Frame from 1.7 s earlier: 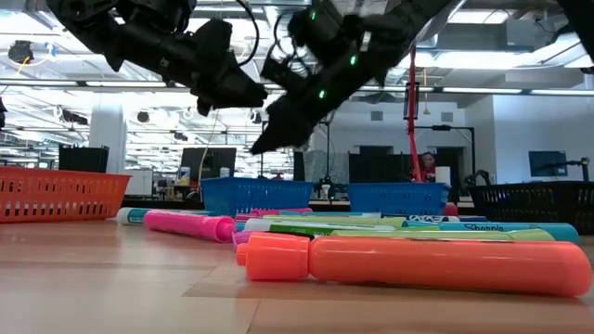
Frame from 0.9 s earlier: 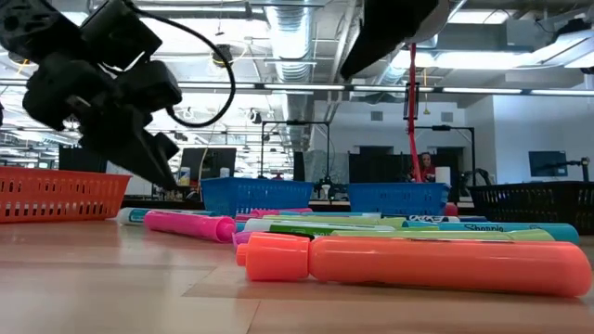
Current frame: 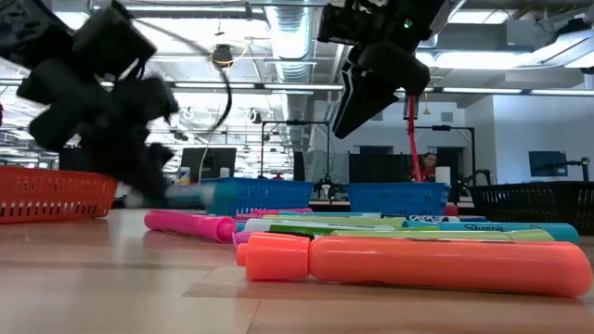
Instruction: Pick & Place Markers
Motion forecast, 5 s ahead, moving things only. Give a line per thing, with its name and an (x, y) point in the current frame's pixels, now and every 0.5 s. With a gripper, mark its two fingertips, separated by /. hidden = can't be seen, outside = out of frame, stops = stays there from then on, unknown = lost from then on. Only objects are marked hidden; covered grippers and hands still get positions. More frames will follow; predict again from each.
teal and white dry-erase marker: (178, 197) (118, 179) (57, 162) (20, 151) hidden hidden hidden hidden hidden hidden hidden
orange plastic basket: (43, 194) (43, 194) (44, 194) (56, 194) (86, 195) (97, 196) stops
teal highlighter: (327, 216) (327, 216) (327, 216) (327, 216) (327, 216) (327, 216) (327, 216) (327, 216) (330, 212) (328, 197) (337, 161)
white marker with yellow cap: (373, 217) (373, 217) (373, 217) (373, 217) (373, 217) (373, 217) (373, 217) (373, 217) (355, 209) (378, 213) (401, 218)
white Expo marker with dark blue cap: (434, 221) (434, 221) (434, 221) (434, 221) (434, 221) (434, 221) (434, 221) (434, 221) (439, 221) (466, 223) (488, 225)
robot's left gripper: (175, 196)/(171, 195) (111, 131)/(108, 128) (29, 136)/(31, 134) (44, 167)/(44, 168) (140, 181)/(135, 182) (166, 166)/(163, 166) (217, 125)/(213, 121) (225, 150)/(216, 144) (228, 137)/(221, 131) (230, 135)/(224, 128) (231, 134)/(224, 127)
robot's right gripper: (338, 135)/(336, 132) (336, 134)/(334, 131) (337, 134)/(334, 131) (336, 134)/(334, 131) (336, 134)/(334, 131) (334, 133)/(332, 130) (312, 122)/(310, 123) (344, 177)/(340, 177) (347, 211)/(341, 210) (342, 230)/(337, 228) (339, 159)/(336, 160)

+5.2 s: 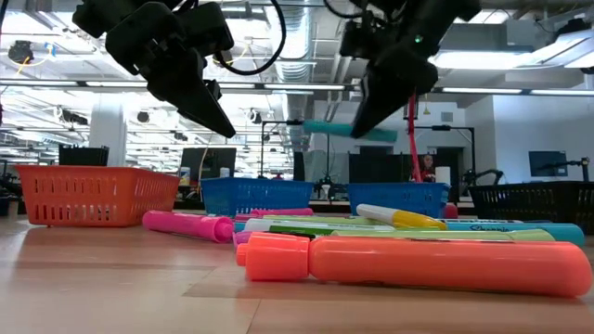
teal highlighter: (350, 131) (398, 178) hidden hidden hidden hidden hidden hidden hidden hidden hidden
thin marker with light blue cap: hidden hidden hidden hidden hidden hidden hidden (376, 156) (450, 131) (506, 145) (540, 168)
robot's left gripper: (231, 134)/(225, 127) (235, 131)/(228, 123) (236, 129)/(230, 122) (237, 128)/(231, 120) (238, 127)/(232, 119) (241, 124)/(235, 116) (242, 124)/(236, 115) (242, 123)/(236, 115) (233, 136)/(227, 129) (227, 146)/(220, 140) (241, 132)/(233, 127)
robot's right gripper: (354, 136)/(353, 136) (397, 183)/(399, 181) (397, 183)/(399, 182) (392, 181)/(395, 179) (364, 154)/(363, 157) (368, 227)/(362, 225) (355, 227)/(353, 227) (364, 166)/(363, 167) (451, 130)/(451, 129) (491, 138)/(492, 138) (547, 174)/(551, 172)

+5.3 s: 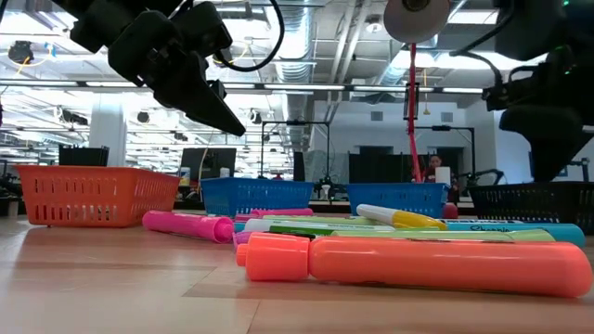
thin marker with lime green cap: hidden hidden hidden hidden hidden hidden hidden hidden hidden (486, 179) (515, 155)
white Expo marker with dark blue cap: (488, 225) (488, 225) (488, 225) (531, 230) stops
robot's left gripper: (242, 132)/(234, 126) (243, 130)/(236, 124) (247, 126)/(240, 119) (248, 124)/(242, 117) (250, 122)/(245, 113) (251, 120)/(246, 111) (252, 119)/(248, 109) stops
robot's right gripper: (540, 184)/(544, 182) (462, 139)/(465, 140) (467, 186)/(466, 186) (481, 234)/(478, 233) (458, 188)/(453, 190) (467, 238)/(460, 237) (410, 186)/(406, 186) (498, 209)/(479, 208) (508, 245)/(483, 240) (483, 201)/(476, 200) (499, 143)/(496, 143)

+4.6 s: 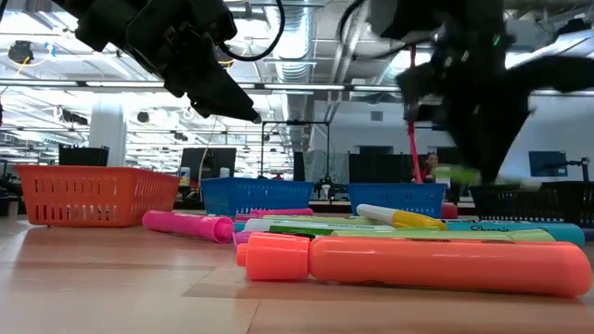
thin marker with lime green cap: (486, 179) (522, 148) (549, 192) hidden hidden hidden hidden hidden hidden hidden hidden
white Expo marker with dark blue cap: (531, 230) (531, 230) (531, 230) (531, 230) (531, 230) (533, 225) (537, 210) (541, 196) (546, 181) hidden hidden
robot's left gripper: (254, 116)/(250, 106) (254, 116)/(250, 106) (269, 106)/(265, 100) (275, 98)/(269, 88) (275, 97)/(268, 87) (278, 91)/(272, 81) (281, 86)/(275, 77) (281, 86)/(275, 76) (281, 86)/(275, 76) (281, 85)/(275, 75) (272, 90)/(264, 78)
robot's right gripper: (484, 180)/(477, 179) (509, 150)/(506, 151) (543, 185)/(545, 184) (491, 153)/(492, 155) (549, 166)/(533, 170) outside/(582, 248) (552, 201)/(549, 201) (538, 136)/(538, 136) (560, 188)/(560, 188) (528, 161)/(527, 162) (412, 59)/(409, 64)

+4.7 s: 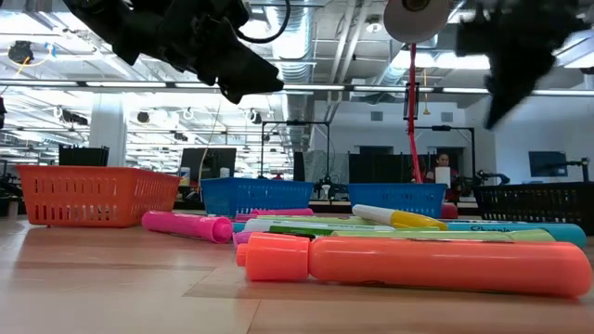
robot's left gripper: (280, 85)/(275, 74) (267, 103)/(260, 91) (243, 159)/(238, 153) (246, 215)/(241, 216) (239, 219)/(237, 220) (254, 172)/(254, 172) (239, 217)/(235, 218) (237, 221)/(236, 221) (263, 144)/(263, 144) outside (278, 29)/(278, 29)
robot's right gripper: (485, 124)/(484, 127) (393, 31)/(390, 36) (388, 49)/(384, 51) (375, 61)/(371, 61) (361, 65)/(359, 65) (353, 62)/(353, 62) (329, 74)/(327, 74) (326, 75)/(324, 75) (326, 76)/(324, 77) (303, 93)/(303, 95) (277, 83)/(279, 84)

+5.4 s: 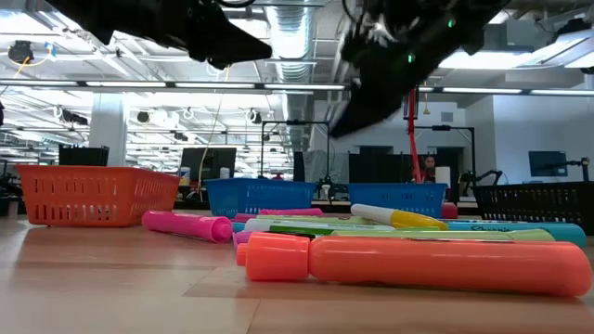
robot's left gripper: (270, 53)/(269, 52) (270, 53)/(270, 50) (270, 53)/(270, 50) (270, 53)/(270, 50) (270, 53)/(270, 50) (270, 52)/(270, 50) (274, 40)/(273, 37) stops
robot's right gripper: (330, 137)/(334, 140) (410, 192)/(417, 190) (437, 208)/(445, 207) (428, 223)/(437, 223) (423, 221)/(424, 221) (453, 169)/(454, 169) (515, 134)/(516, 134) (535, 173)/(543, 170) (500, 157)/(506, 156) (462, 152)/(459, 158) (494, 220)/(487, 223)

